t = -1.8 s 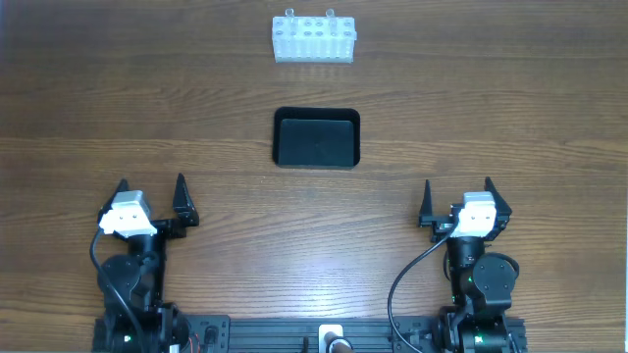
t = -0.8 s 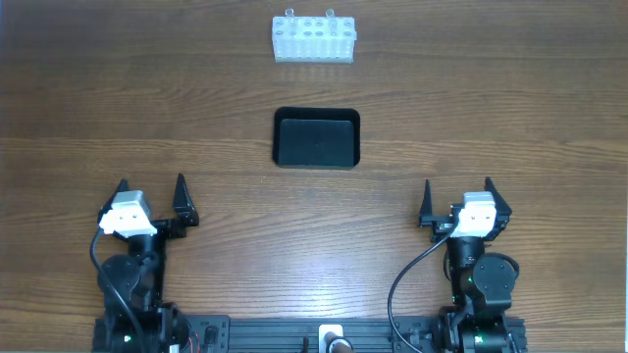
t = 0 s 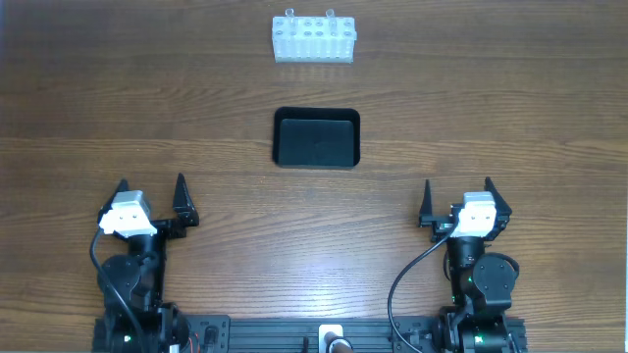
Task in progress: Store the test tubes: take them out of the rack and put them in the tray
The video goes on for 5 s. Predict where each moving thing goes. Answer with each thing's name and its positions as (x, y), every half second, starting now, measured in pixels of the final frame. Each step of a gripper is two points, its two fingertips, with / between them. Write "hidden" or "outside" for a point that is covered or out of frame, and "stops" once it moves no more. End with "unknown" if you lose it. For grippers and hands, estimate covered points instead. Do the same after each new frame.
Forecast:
left gripper: (124, 178)/(181, 174) (124, 178)/(181, 174) (129, 178)/(185, 174) (135, 137)/(196, 131) (191, 56)/(253, 53) (230, 31)/(288, 28) (269, 6)/(324, 4) (272, 8)/(324, 6) (274, 10)/(324, 7) stops

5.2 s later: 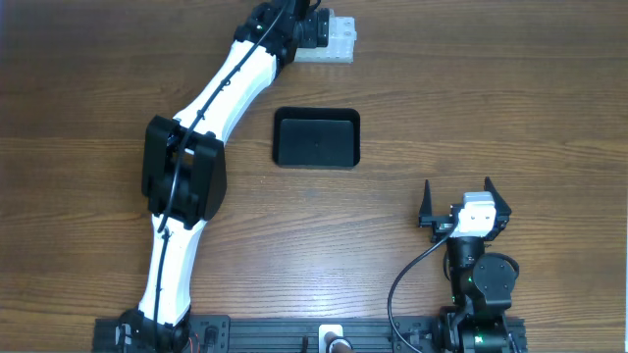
clear glass test tube: hidden hidden hidden hidden hidden (292, 26) (292, 91) (292, 117) (292, 133) stops
left gripper: (276, 15)/(322, 12) (286, 20)/(304, 19) (292, 24)/(300, 24) (292, 22)/(300, 22) (292, 20)/(300, 20) (289, 9)/(296, 9) (287, 74)/(296, 74) (287, 99)/(295, 99) (287, 114)/(295, 114) stops

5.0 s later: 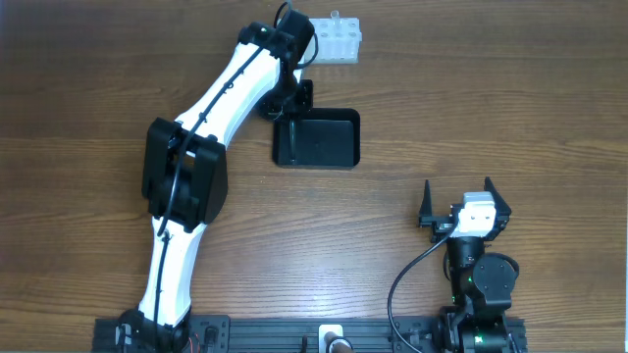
clear glass test tube: (292, 138) (295, 140) (298, 142) (309, 143) stops
left gripper: (287, 119)/(296, 119) (286, 120)/(300, 120) (284, 115)/(304, 115) (279, 85)/(310, 85) (277, 44)/(314, 44) (279, 22)/(312, 22) (282, 17)/(309, 17) (286, 13)/(305, 13) (291, 14)/(299, 14) (292, 11)/(300, 11) (295, 5)/(303, 5)

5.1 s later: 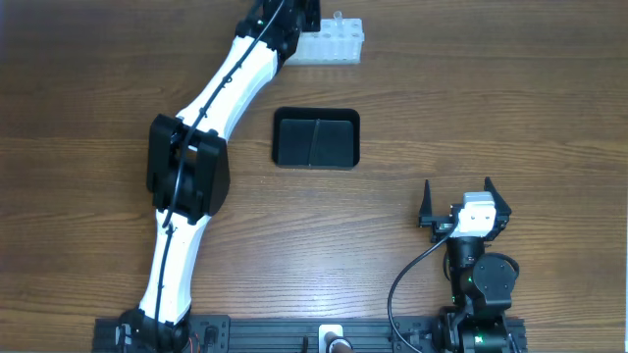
clear glass test tube: hidden hidden (291, 26) (291, 101) (291, 129) (293, 135) (293, 139) (294, 140) (294, 140) (296, 140) (299, 141)
left gripper: (295, 4)/(303, 4) (292, 0)/(300, 0) (286, 8)/(294, 8) (286, 81)/(295, 81) (286, 108)/(295, 108) (288, 115)/(297, 115) (289, 119)/(297, 119) (289, 121)/(298, 121) (289, 121)/(299, 121) (288, 110)/(303, 110) (287, 80)/(314, 79)

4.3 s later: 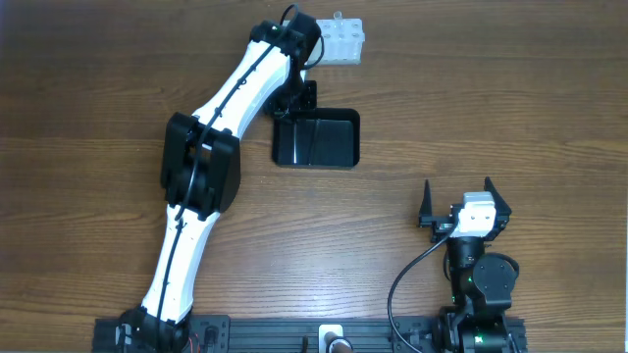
left gripper: (289, 122)/(299, 122) (288, 92)/(310, 92) (287, 62)/(320, 61) (286, 32)/(331, 31) (255, 2)/(314, 0) (208, 53)/(275, 49) (142, 107)/(207, 93) (114, 140)/(171, 128) (108, 159)/(160, 149) (113, 168)/(166, 160) (120, 175)/(175, 168)

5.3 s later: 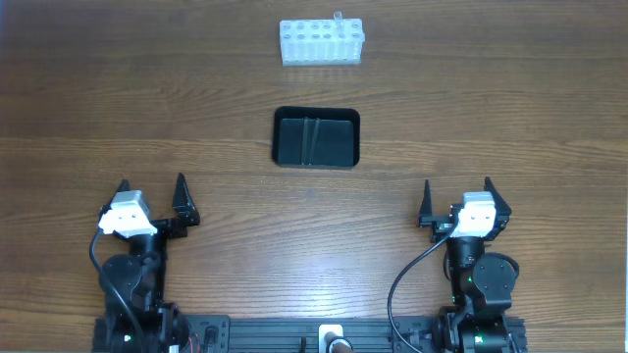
right gripper: (427, 179)/(488, 176) (427, 179)/(488, 176) (427, 179)/(488, 176) (431, 181)/(494, 178) (444, 164)/(516, 161) (440, 107)/(519, 103) (382, 53)/(455, 50) (339, 25)/(405, 22) (317, 12)/(379, 10) (311, 13)/(368, 11) (318, 16)/(360, 15)

